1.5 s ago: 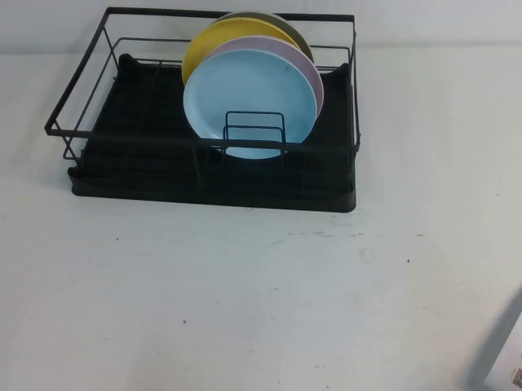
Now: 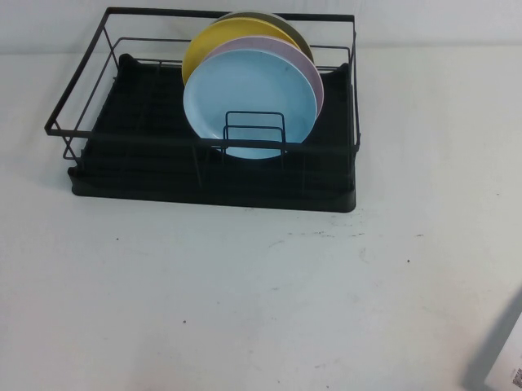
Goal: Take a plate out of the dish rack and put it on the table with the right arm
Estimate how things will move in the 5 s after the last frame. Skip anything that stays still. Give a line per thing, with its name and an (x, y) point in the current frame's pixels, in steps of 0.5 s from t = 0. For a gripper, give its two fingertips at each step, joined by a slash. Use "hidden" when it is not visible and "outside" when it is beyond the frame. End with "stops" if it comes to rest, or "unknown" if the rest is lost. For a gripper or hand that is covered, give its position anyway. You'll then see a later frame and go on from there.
light blue plate: (250, 104) (250, 104) (250, 104) (250, 104) (250, 104) (250, 104) (250, 106) (250, 107) (251, 111) (250, 106) (252, 84)
robot's right gripper: outside outside outside (452, 117)/(452, 117) (307, 98)/(308, 97) (283, 79)/(301, 65) (285, 79)/(302, 64) (285, 82)/(301, 65) (283, 74)/(299, 56) (285, 92)/(300, 76) (285, 91)/(290, 86)

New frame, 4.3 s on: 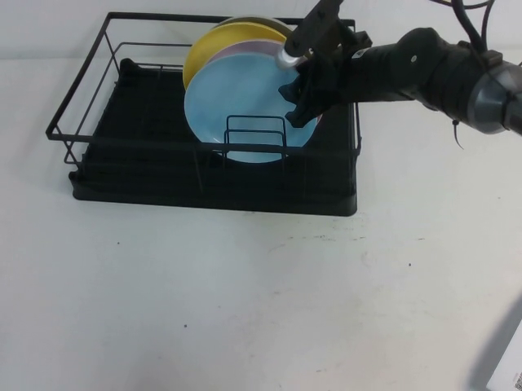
light blue plate: (250, 108) (249, 103) (256, 56) (265, 44) (274, 168) (265, 244) (260, 266) (264, 270) stops
robot's right gripper: (285, 89)/(300, 71) (287, 93)/(296, 84) (286, 49)/(291, 43) (334, 15)/(340, 11) (324, 185)/(331, 185) (314, 257)/(320, 259) (308, 281)/(314, 283) (317, 268)/(346, 274) (404, 196)/(405, 196) outside outside

